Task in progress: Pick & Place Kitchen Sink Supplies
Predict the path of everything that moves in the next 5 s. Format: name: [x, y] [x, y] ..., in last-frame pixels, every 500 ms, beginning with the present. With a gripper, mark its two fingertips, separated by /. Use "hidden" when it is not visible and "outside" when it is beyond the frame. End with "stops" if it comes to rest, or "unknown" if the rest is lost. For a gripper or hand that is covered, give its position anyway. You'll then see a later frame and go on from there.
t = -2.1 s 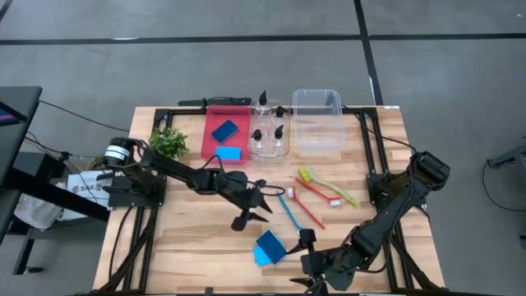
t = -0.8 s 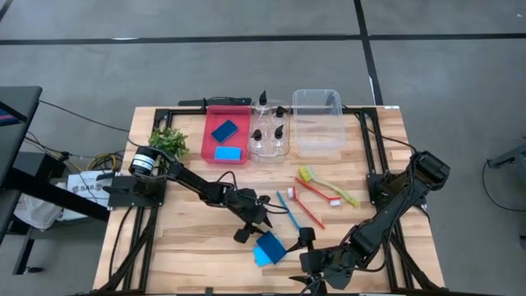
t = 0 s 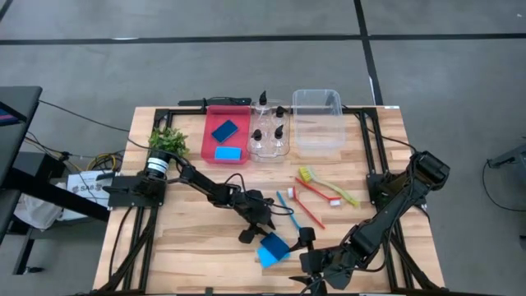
dark blue sponge: [275, 247] [274, 246] [272, 245] [272, 245] [272, 245] [272, 245] [272, 245] [272, 245] [274, 242] [275, 239] [266, 238]
robot's left gripper: [273, 231]/[269, 237] [270, 231]/[270, 231] [258, 230]/[258, 230] [263, 226]/[261, 230] [263, 241]/[259, 247] [265, 239]/[262, 245] [266, 240]/[262, 246] [262, 244]/[258, 250] [264, 234]/[261, 239] [263, 235]/[263, 236] [265, 234]/[265, 234]

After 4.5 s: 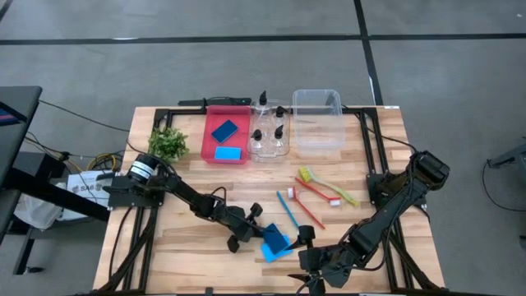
dark blue sponge: [275, 239] [266, 238] [258, 237] [249, 212] [230, 156] [231, 142] [230, 131] [231, 132] [234, 141] stops
robot's left gripper: [263, 235]/[263, 236] [265, 234]/[265, 234] [245, 249]/[245, 249] [242, 211]/[242, 211] [222, 169]/[222, 169] [228, 152]/[229, 153] [228, 138]/[229, 138] [220, 136]/[223, 138] [221, 136]/[226, 140] [235, 157]/[237, 164] [239, 197]/[237, 205]

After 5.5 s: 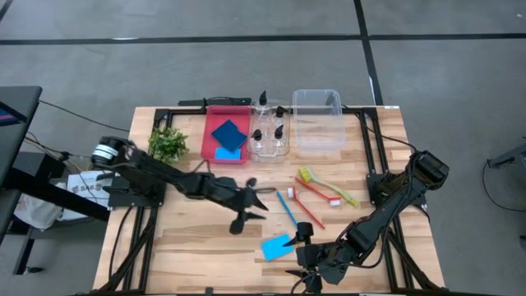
light blue sponge: [277, 247] [277, 247] [277, 247] [277, 247] [280, 247] [280, 247] [275, 246] [260, 241] [252, 231] [257, 199] [256, 177]
robot's left gripper: [267, 210]/[265, 217] [269, 230]/[266, 237] [272, 239]/[268, 246] [273, 234]/[270, 241] [276, 237]/[273, 243] [274, 238]/[272, 242] [273, 238]/[273, 239] [255, 233]/[255, 233] [248, 229]/[248, 229] [253, 183]/[253, 184] [253, 181]/[253, 182]

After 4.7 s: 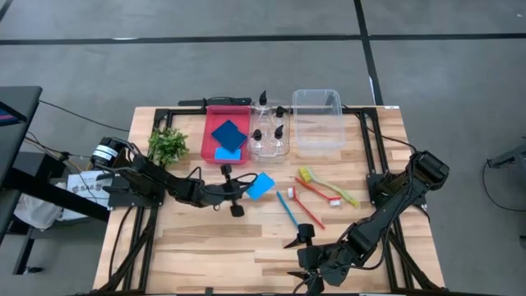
light blue sponge: [260, 187] [253, 171] [226, 131] [221, 132] [219, 136] [217, 140] stops
robot's left gripper: [253, 184]/[253, 184] [246, 172]/[246, 172] [220, 134]/[220, 134] [215, 135]/[216, 135] [215, 134]/[215, 135] [213, 133]/[216, 134] [212, 132]/[218, 135] [218, 135]/[224, 139] [243, 199]/[240, 205] [245, 186]/[244, 192] [245, 180]/[244, 187]

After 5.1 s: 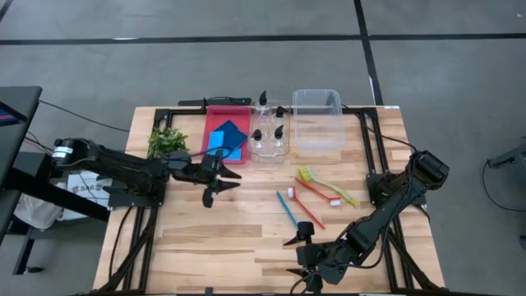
robot's left gripper: [242, 178]/[240, 184] [205, 173]/[202, 180] [200, 178]/[198, 185] [194, 175]/[191, 182] [199, 183]/[196, 189] [208, 183]/[205, 190] stops
robot's right gripper: [287, 269]/[284, 245] [287, 269]/[285, 245] [288, 269]/[285, 246] [288, 270]/[285, 246] [278, 273]/[276, 248] [257, 252]/[257, 228] [253, 238]/[252, 216] [271, 219]/[274, 200] [275, 220]/[280, 202] [281, 219]/[289, 204] [283, 217]/[292, 204]

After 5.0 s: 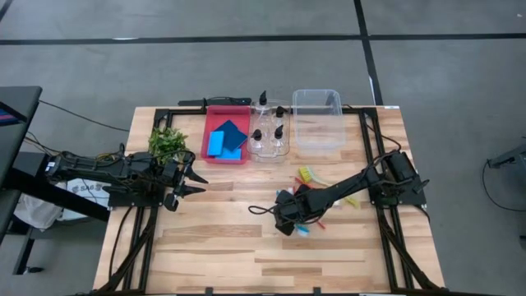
blue dish brush: [293, 216] [294, 214] [295, 212] [294, 213] [291, 221] [279, 227] [272, 234] [272, 234] [272, 234] [274, 231] [274, 230]
robot's right gripper: [283, 217]/[292, 204] [285, 216]/[291, 208] [288, 213]/[288, 212] [287, 213]/[287, 213] [286, 221]/[286, 220] [282, 211]/[282, 210] [285, 197]/[285, 197] [272, 213]/[272, 211] [270, 232]/[274, 221] [272, 233]/[275, 224] [272, 229]/[273, 227]

